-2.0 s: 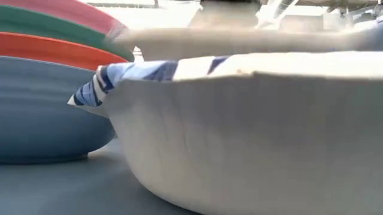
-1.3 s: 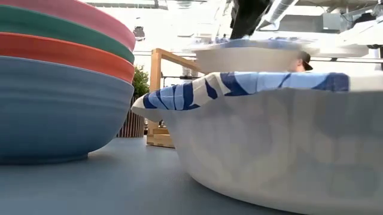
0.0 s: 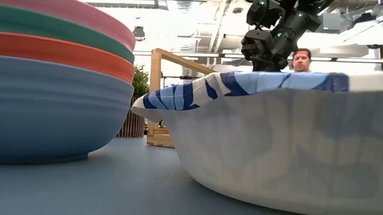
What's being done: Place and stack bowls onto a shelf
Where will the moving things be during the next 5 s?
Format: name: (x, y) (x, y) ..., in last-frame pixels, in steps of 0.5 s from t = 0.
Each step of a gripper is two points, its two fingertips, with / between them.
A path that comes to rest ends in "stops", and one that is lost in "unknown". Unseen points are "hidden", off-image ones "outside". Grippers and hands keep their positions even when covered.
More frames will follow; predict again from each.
black robot gripper: (251, 107)/(255, 109) (251, 107)/(255, 109) (247, 105)/(257, 107) (230, 79)/(242, 82) (232, 35)/(236, 42) outside outside outside (191, 95)/(185, 89) (200, 99)/(191, 93) (199, 97)/(192, 93)

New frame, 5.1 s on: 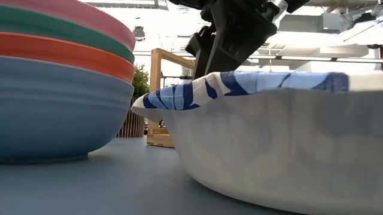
blue patterned paper bowl: (278, 137) (278, 137) (278, 137) (278, 137) (278, 137) (278, 137) (280, 136) (277, 117) (275, 119) (272, 128) (272, 128)
black robot gripper: (199, 97)/(191, 93) (190, 99)/(187, 93) (200, 107)/(190, 100) (209, 115)/(194, 107) (212, 119)/(196, 111) (214, 122)/(197, 114) (213, 118)/(202, 114) (215, 112)/(207, 111) (219, 107)/(206, 107) (224, 103)/(202, 102) (230, 109)/(209, 107)

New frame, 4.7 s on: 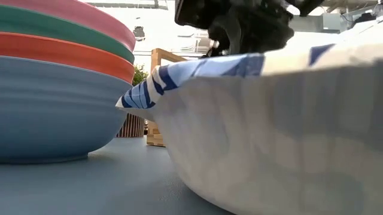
blue patterned paper bowl: (272, 128) (272, 128) (267, 125) (262, 142) (277, 36) (254, 34) (242, 53) (239, 67) (237, 82) (234, 97) (235, 107)
black robot gripper: (233, 102)/(206, 102) (227, 114)/(211, 111) (225, 114)/(216, 113) (223, 106)/(218, 105) outside (241, 25)/(244, 27) (248, 41)/(251, 43) (248, 53)/(252, 55) (246, 63)/(250, 65) (244, 73)/(248, 75) (241, 58)/(246, 65)

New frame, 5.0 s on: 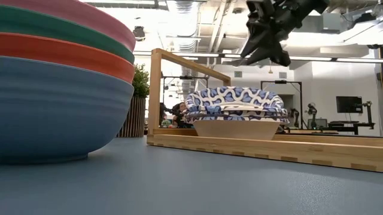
blue patterned paper bowl: (235, 107) (235, 107) (235, 107) (237, 107) (239, 110) (239, 113) stops
black robot gripper: (241, 57)/(246, 64) (239, 58)/(243, 65) (241, 71)/(244, 76) (245, 90)/(248, 93) (245, 97)/(248, 100) (245, 97)/(248, 100) outside outside outside (113, 20)/(126, 32) (119, 31)/(136, 46)

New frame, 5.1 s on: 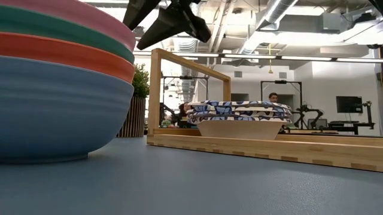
pink bowl: (63, 47) (70, 46) (81, 33) (161, 9) (259, 34) (336, 82) (337, 94) (338, 106) (339, 115) stops
green bowl: (61, 64) (66, 63) (71, 50) (68, 53) (65, 55) stops
orange bowl: (60, 85) (64, 83) (66, 69) (64, 72) (62, 75) stops
blue bowl: (60, 110) (63, 107) (65, 96) (63, 100) (61, 105) stops
black robot gripper: (120, 32)/(138, 48) (121, 53)/(138, 75) (133, 43)/(141, 52) outside outside (335, 67)/(332, 66) (333, 65)/(329, 60) (330, 63)/(326, 55) (309, 51)/(307, 45) (214, 5)/(223, 23) (124, 13)/(142, 28)

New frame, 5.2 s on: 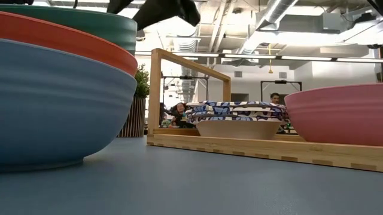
green bowl: (65, 55) (65, 56) (63, 56) (63, 56) (63, 56) (65, 56) (71, 38) hidden hidden hidden (333, 50)
black robot gripper: (105, 18)/(127, 33) (113, 29)/(133, 47) (114, 41)/(132, 56) (97, 39)/(114, 52) (92, 48)/(107, 59) (98, 61)/(108, 69) (101, 48)/(109, 55) outside outside outside (328, 39)/(324, 37)

